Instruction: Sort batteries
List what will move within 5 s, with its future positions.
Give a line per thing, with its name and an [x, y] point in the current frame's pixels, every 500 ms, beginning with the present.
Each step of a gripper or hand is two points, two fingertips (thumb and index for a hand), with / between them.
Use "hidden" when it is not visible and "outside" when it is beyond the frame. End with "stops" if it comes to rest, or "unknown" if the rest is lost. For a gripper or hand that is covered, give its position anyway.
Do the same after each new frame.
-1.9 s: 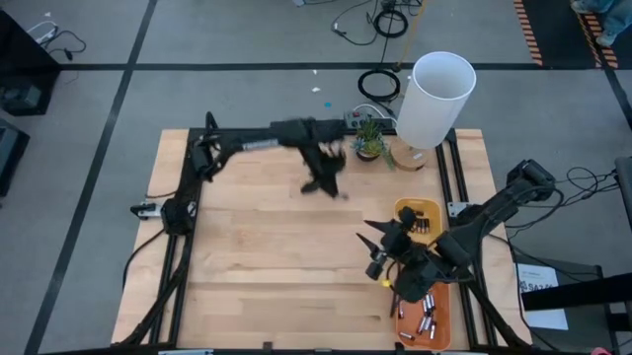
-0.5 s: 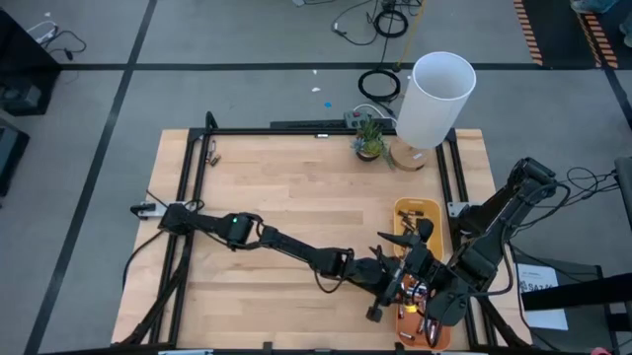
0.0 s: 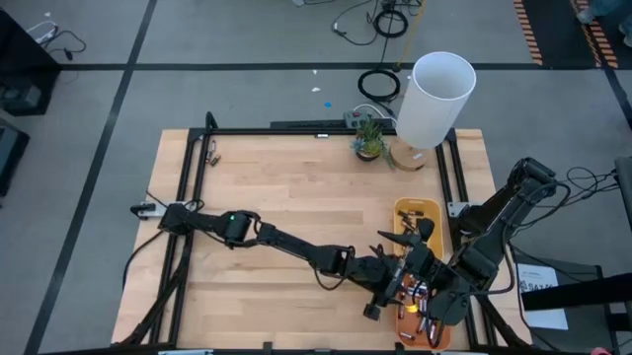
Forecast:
robot's left gripper: [409, 294]/[405, 305] [398, 277]/[393, 288] [383, 270]/[378, 280] [341, 218]/[337, 228] [267, 179]/[268, 189] [223, 173]/[227, 181] [211, 156]/[218, 162] [216, 155]/[223, 160] [212, 155]/[219, 161] [213, 160]/[220, 165] [212, 155]/[219, 160]
robot's right gripper: [370, 244]/[377, 232] [385, 264]/[390, 250] [389, 279]/[392, 265] [391, 274]/[394, 260] [381, 256]/[386, 243] [373, 240]/[379, 229] [373, 238]/[379, 227] [371, 236]/[377, 224] [369, 234]/[375, 223] [363, 234]/[368, 223] [361, 233]/[366, 221]

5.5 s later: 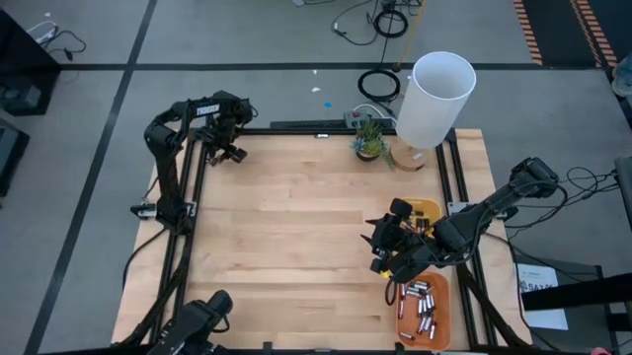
robot's left gripper: [212, 158]/[219, 163] [212, 156]/[219, 161] [214, 160]/[220, 164] [220, 163]/[222, 164] [246, 162]/[247, 164] [301, 204]/[299, 207] [356, 265]/[355, 268] [389, 249]/[389, 252] [405, 234]/[405, 238] [403, 229]/[401, 243] [364, 202]/[361, 215]
robot's right gripper: [361, 234]/[366, 222] [361, 234]/[366, 222] [361, 234]/[365, 222] [360, 231]/[364, 219] [360, 231]/[364, 219] [361, 232]/[365, 220] [366, 238]/[370, 226] [366, 237]/[371, 225] [367, 237]/[372, 225] [367, 236]/[372, 224] [372, 231]/[378, 219]

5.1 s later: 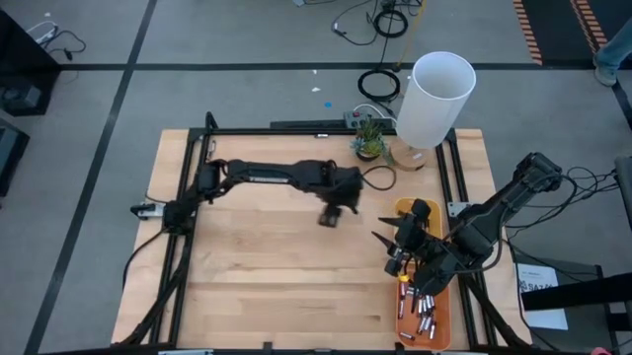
human hand: outside [282, 340]/[286, 316] outside outside [330, 351]/[325, 336] [328, 350]/[328, 335] [325, 350]/[331, 334] [323, 349]/[334, 332] [323, 348]/[333, 330] [321, 346]/[329, 328] [312, 347]/[321, 330]
robot's left gripper: [347, 198]/[344, 210] [313, 146]/[311, 157] [311, 124]/[316, 132] [319, 127]/[327, 132] [318, 126]/[329, 128] [315, 135]/[333, 135] [312, 139]/[329, 139] [310, 133]/[327, 132] [310, 132]/[326, 131] stops

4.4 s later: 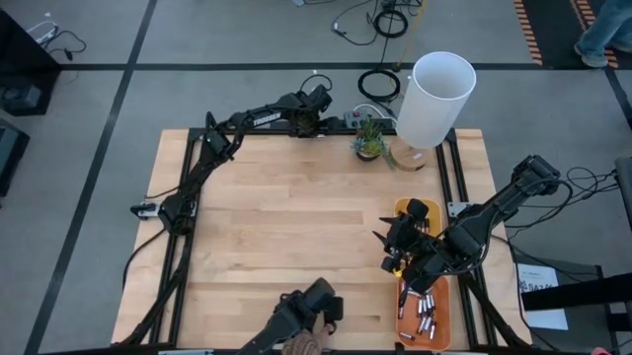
human hand: [323, 345]/[330, 326] [314, 348]/[325, 333] [303, 342]/[305, 319] [299, 340]/[301, 314] [294, 337]/[294, 314] [294, 338]/[295, 315] [295, 337]/[297, 313] [296, 337]/[298, 312] [296, 337]/[298, 312] [297, 331]/[299, 301] [293, 332]/[294, 304]
robot's left gripper: [310, 131]/[324, 130] [309, 131]/[322, 133] [307, 132]/[318, 140] [326, 137]/[326, 152] [321, 133]/[322, 146] [323, 135]/[323, 147] [322, 139]/[322, 152] [321, 137]/[321, 150] [322, 140]/[322, 152] [321, 133]/[321, 146] [318, 135]/[318, 148]

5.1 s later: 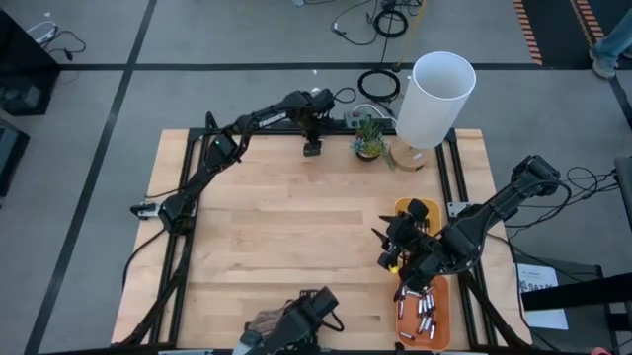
silver battery: hidden hidden hidden hidden [390, 287] [401, 295] [400, 308] [404, 314] [411, 308] stops
robot's left gripper: [315, 138]/[315, 149] [316, 145]/[316, 147] [333, 159]/[333, 162] [358, 238]/[356, 240] [389, 289]/[386, 292] [401, 295]/[399, 298] [401, 293]/[399, 296] [408, 313]/[406, 316] [413, 302]/[408, 312] [406, 282]/[401, 298] [351, 239]/[346, 253]
robot's right gripper: [372, 228]/[379, 217] [372, 230]/[378, 219] [373, 229]/[379, 218] [378, 237]/[384, 226] [377, 245]/[383, 233] [377, 260]/[379, 247] [402, 244]/[402, 229] [400, 202]/[407, 189] stops

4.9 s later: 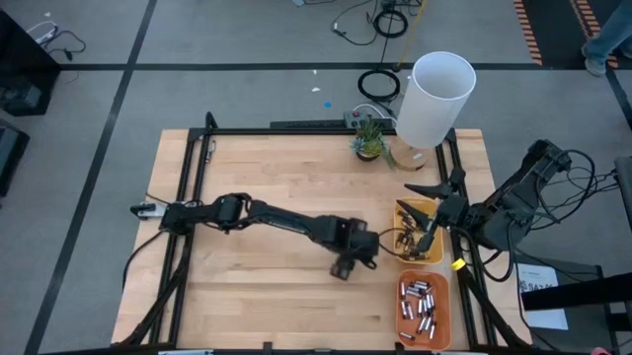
robot's left gripper: [362, 246]/[357, 260] [313, 209]/[311, 219] [230, 158]/[236, 162] [209, 165]/[213, 171] [204, 165]/[207, 177] [212, 150]/[212, 165] [206, 148]/[204, 163] [207, 148]/[206, 163] [205, 154]/[204, 168] [205, 158]/[204, 169] [212, 156]/[213, 168]
robot's right gripper: [397, 200]/[404, 186] [388, 212]/[395, 199] [380, 216]/[387, 204] [376, 200]/[384, 189] [371, 190]/[378, 179] [365, 186]/[372, 175] [362, 182]/[369, 171] [358, 184]/[364, 172] [358, 184]/[364, 173] [356, 187]/[362, 175] [354, 189]/[361, 177]

